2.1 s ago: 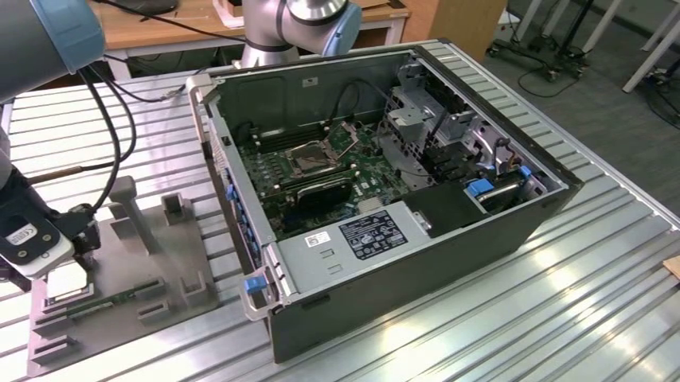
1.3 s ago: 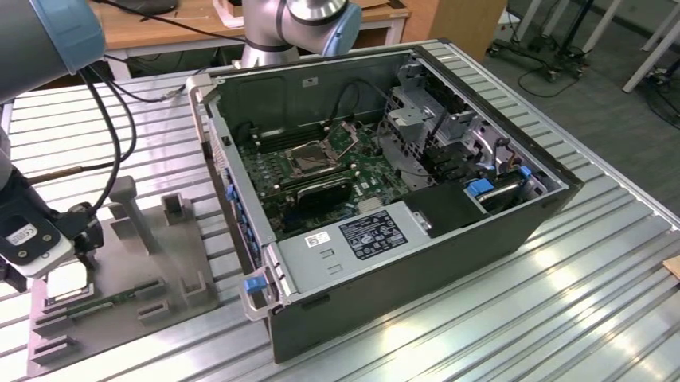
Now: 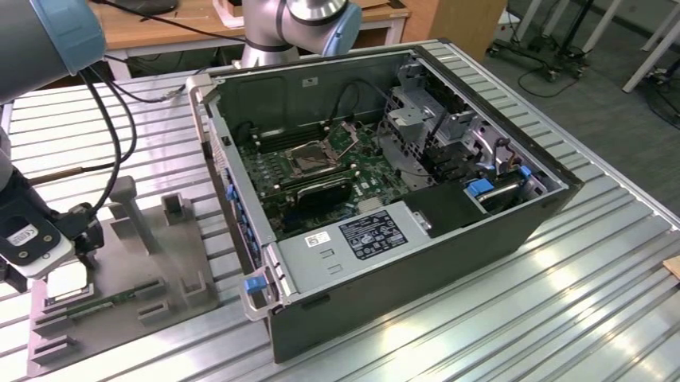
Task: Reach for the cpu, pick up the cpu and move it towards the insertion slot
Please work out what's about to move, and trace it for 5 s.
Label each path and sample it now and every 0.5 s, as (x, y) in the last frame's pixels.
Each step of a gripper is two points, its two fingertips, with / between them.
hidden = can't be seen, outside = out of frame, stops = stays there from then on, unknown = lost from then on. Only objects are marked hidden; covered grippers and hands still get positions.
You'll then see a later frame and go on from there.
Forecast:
gripper: (104, 274)/(48, 294) (104, 273)/(48, 293) (105, 274)/(49, 294) (108, 277)/(53, 297) (110, 278)/(56, 298) (111, 280)/(58, 299) stops

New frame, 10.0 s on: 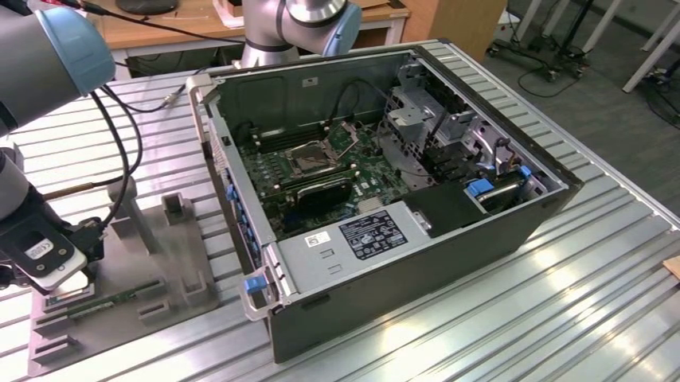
silver square CPU: (67, 281) (66, 280) (65, 278) (64, 276) (61, 273) (58, 269) (56, 267) (54, 265) (52, 263) (48, 260) (42, 255)
gripper: (104, 282)/(68, 295) (104, 282)/(68, 295) (102, 280)/(66, 293) (100, 279)/(64, 292) (98, 276)/(61, 289) (95, 273)/(57, 287) (92, 270)/(54, 284) (92, 270)/(54, 284) (91, 269)/(52, 283) (87, 266)/(48, 279) (83, 262)/(43, 275)

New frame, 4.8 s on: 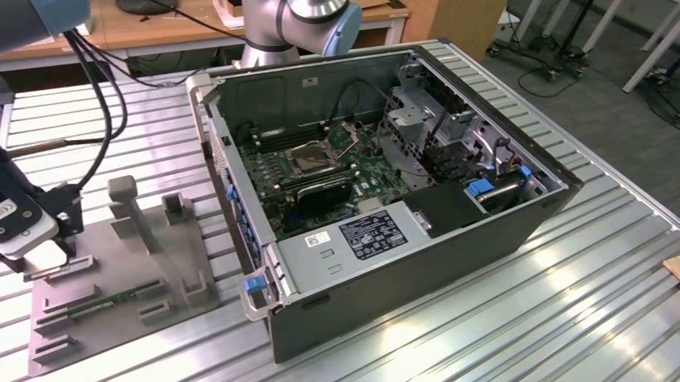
silver square CPU: (45, 257) (39, 252) (36, 249) (36, 249) (35, 248) (32, 246) (30, 243) (29, 242) (27, 240) (25, 238) (23, 235)
gripper: (85, 263)/(45, 277) (81, 259)/(40, 273) (79, 257)/(37, 270) (78, 257)/(37, 270) (78, 256)/(36, 270) (76, 254)/(33, 268) (74, 252)/(31, 266) (73, 251)/(30, 265) (72, 251)/(30, 265) (72, 250)/(29, 264) (69, 247)/(25, 261)

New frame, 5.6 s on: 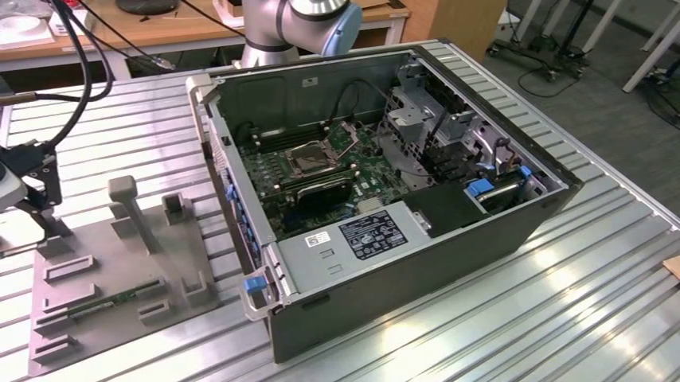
silver square CPU: (20, 232) (20, 232) (19, 231) (17, 228) (15, 226) (14, 225) (12, 223) (10, 221) stops
gripper: (65, 243)/(21, 258) (65, 243)/(20, 257) (64, 242)/(20, 257) (63, 241)/(18, 255) (61, 239)/(16, 254) (61, 239)/(15, 253) (60, 238)/(14, 252) (58, 236)/(12, 250) stops

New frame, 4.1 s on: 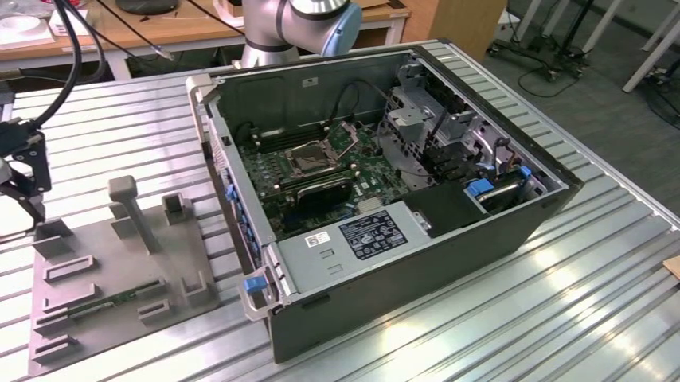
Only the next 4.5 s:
silver square CPU: (8, 219) (8, 218) (7, 217) (5, 215) (5, 214) (4, 213) (2, 211) (1, 208) (0, 204) (0, 202)
gripper: (56, 234)/(9, 248) (55, 233)/(8, 248) (54, 232)/(7, 247) (53, 231)/(5, 246) (52, 230)/(5, 245) (51, 229)/(3, 244) (49, 227)/(1, 242) (46, 224)/outside (42, 220)/outside (41, 219)/outside

